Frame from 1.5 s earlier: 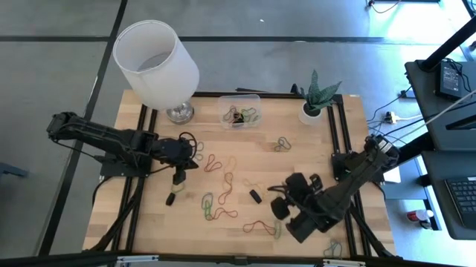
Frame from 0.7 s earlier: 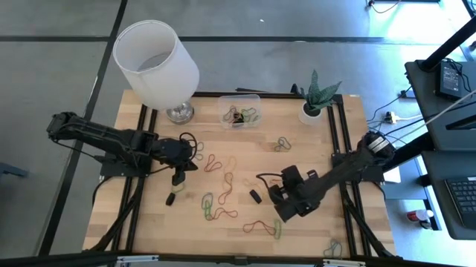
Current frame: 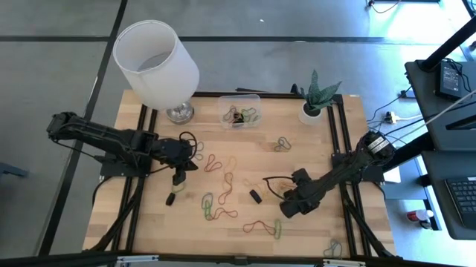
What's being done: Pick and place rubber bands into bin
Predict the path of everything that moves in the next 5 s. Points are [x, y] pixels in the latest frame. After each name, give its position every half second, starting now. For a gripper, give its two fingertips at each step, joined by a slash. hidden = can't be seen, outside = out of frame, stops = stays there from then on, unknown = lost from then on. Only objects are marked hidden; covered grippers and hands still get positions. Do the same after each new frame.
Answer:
yellow rubber band: [286, 186] [286, 186] [286, 186] [286, 186] hidden hidden hidden hidden hidden hidden [295, 174]
robot's right gripper: [310, 189]/[310, 189] [320, 186]/[320, 186] [311, 184]/[311, 184] [304, 186]/[311, 184] [291, 196]/[294, 195] [290, 202]/[291, 201] [287, 202]/[288, 201] [286, 202]/[287, 202] [292, 204]/[292, 203] [291, 205]/[293, 198] [291, 199]/[291, 198]

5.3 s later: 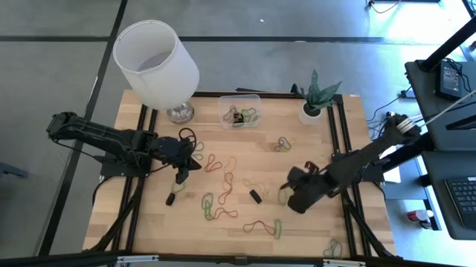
yellow rubber band: [300, 165] [296, 143] [281, 122] hidden [234, 113] hidden hidden hidden hidden hidden [232, 115]
robot's left gripper: [201, 168]/[201, 168] [201, 166]/[201, 166] [190, 154]/[190, 154] [187, 144]/[187, 144] [184, 141]/[184, 141] [184, 141]/[184, 141] [185, 141]/[185, 141] [185, 141]/[185, 141] [185, 141]/[185, 141] [186, 147]/[186, 147] [193, 144]/[195, 148]
robot's right gripper: [291, 188]/[291, 188] [293, 160]/[293, 160] [268, 128]/[268, 128] [235, 92]/[235, 92] [227, 104]/[227, 104] [226, 109]/[230, 107] [230, 111]/[235, 107] [232, 109]/[236, 105] [240, 111]/[241, 109] [257, 120]/[258, 120] [284, 163]/[284, 163]

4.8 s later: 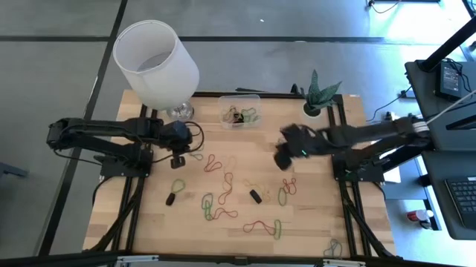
robot's left gripper: [190, 148]/[190, 150] [196, 146]/[199, 151] [191, 156]/[194, 159] [199, 154]/[199, 154] [218, 134]/[218, 134] [236, 104]/[236, 105] [231, 101]/[231, 101] [228, 110]/[228, 111] [228, 110]/[230, 114] [230, 112]/[232, 115] [221, 152]/[221, 152]
robot's right gripper: [276, 148]/[277, 148] [289, 174]/[289, 174] [291, 179]/[291, 178] [290, 180]/[290, 180] [289, 177]/[289, 177] [286, 171]/[286, 171] [284, 161]/[284, 161] [282, 153]/[283, 153] stops

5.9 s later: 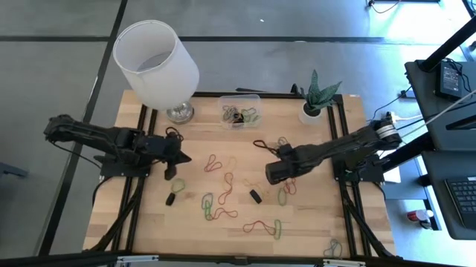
robot's left gripper: [191, 160]/[191, 160] [188, 166]/[188, 166] [186, 168]/[186, 168] [186, 168]/[186, 168] [187, 163]/[187, 163] [189, 149]/[189, 149] [189, 144]/[189, 144] [190, 143]/[190, 143] [190, 144]/[190, 144] [190, 152]/[190, 152] [189, 159]/[189, 159]
robot's right gripper: [285, 171]/[288, 170] [281, 181]/[295, 180] [286, 189]/[299, 190] [293, 190]/[293, 190] [272, 157]/[273, 157] [249, 109]/[249, 109] [232, 101]/[232, 101] [230, 112]/[230, 112] [229, 113]/[233, 109] [230, 113]/[235, 109] [228, 111]/[230, 109]

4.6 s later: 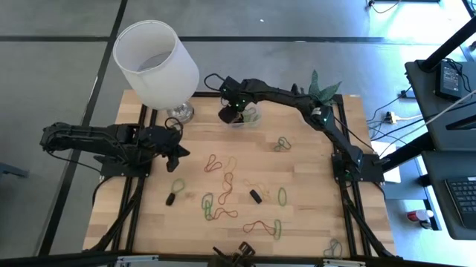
green rubber band: [207, 209] [207, 209] [207, 209] [207, 209] [207, 209] hidden hidden hidden hidden hidden [235, 157]
robot's left gripper: [190, 154]/[190, 154] [189, 160]/[189, 160] [189, 160]/[189, 160] [189, 164]/[189, 164] [203, 176]/[203, 176] [215, 192]/[215, 193] [207, 196]/[208, 201] [208, 199]/[208, 202] [206, 203]/[206, 205] [216, 195]/[216, 195] [235, 145]/[235, 145]
robot's right gripper: [229, 114]/[233, 111] [229, 110]/[231, 108] [234, 105]/[235, 105] [246, 125]/[246, 125] [280, 162]/[280, 162] [295, 173]/[295, 172] stops

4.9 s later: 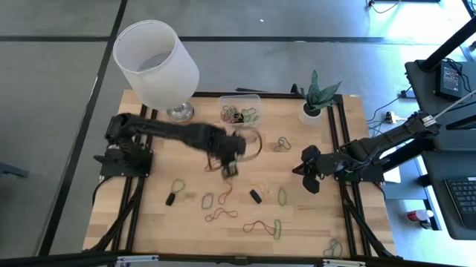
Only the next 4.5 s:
green rubber band: [235, 157] hidden hidden hidden hidden [230, 113] hidden [230, 113] stops
robot's left gripper: [233, 157]/[233, 157] [248, 108]/[248, 108] [244, 105]/[244, 105] [230, 102]/[230, 104] [226, 102]/[229, 107] [239, 108]/[243, 113] [249, 153]/[249, 153] [235, 178]/[235, 178] [205, 173]/[205, 173] [196, 176]/[196, 176]
robot's right gripper: [293, 172]/[293, 172] [291, 160]/[291, 160] [288, 156]/[288, 156] [288, 155]/[288, 154] [288, 155]/[289, 155] [289, 155]/[290, 155] [290, 155]/[290, 155] [278, 160]/[278, 160] [263, 190]/[264, 190] [263, 225]/[265, 220]

